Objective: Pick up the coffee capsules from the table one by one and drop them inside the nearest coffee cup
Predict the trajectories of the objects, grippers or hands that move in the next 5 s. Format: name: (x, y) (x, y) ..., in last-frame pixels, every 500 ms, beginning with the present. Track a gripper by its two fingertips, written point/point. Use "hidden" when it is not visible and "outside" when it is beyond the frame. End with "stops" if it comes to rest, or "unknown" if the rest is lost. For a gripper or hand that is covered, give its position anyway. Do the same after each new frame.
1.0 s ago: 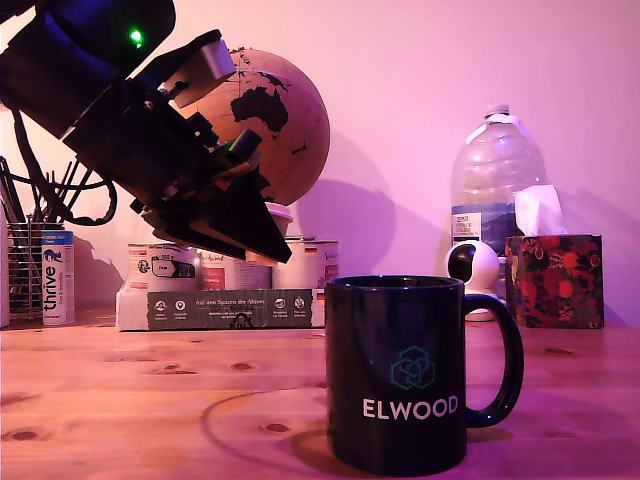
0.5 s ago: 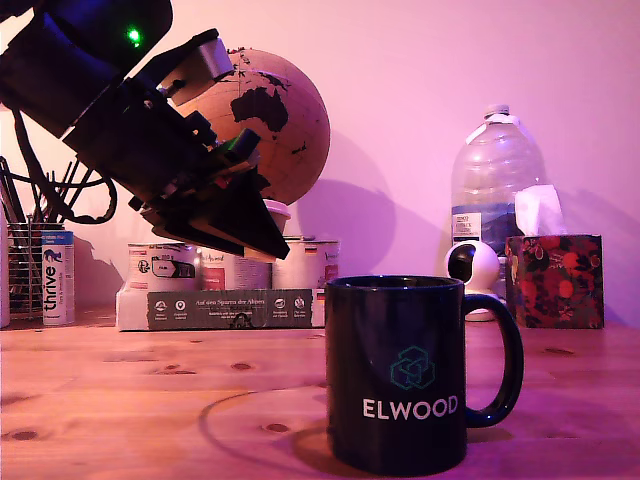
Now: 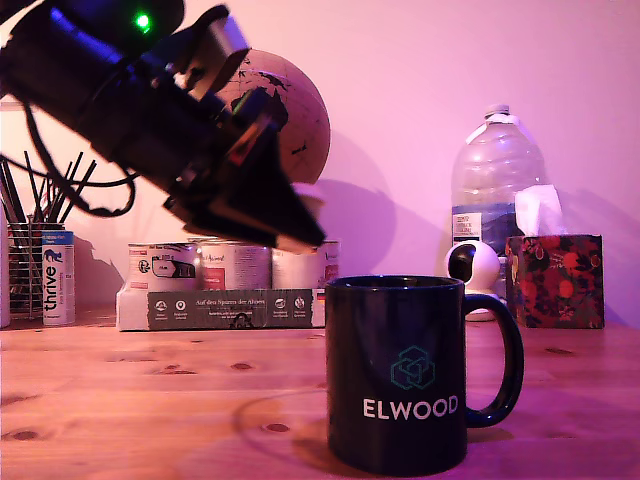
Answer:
white coffee capsule: (299, 217) (347, 181) (360, 203) (380, 242) (392, 268) hidden hidden hidden hidden hidden hidden
gripper: (306, 247)/(322, 241) (356, 215)/(373, 205) (365, 238)/(384, 233) (398, 263)/(418, 262) (383, 307)/(400, 312) (387, 305)/(405, 309) (395, 275)/(446, 279) (410, 257)/(424, 255) (347, 125)/(347, 125) (180, 170)/(180, 170) (27, 156)/(27, 156)

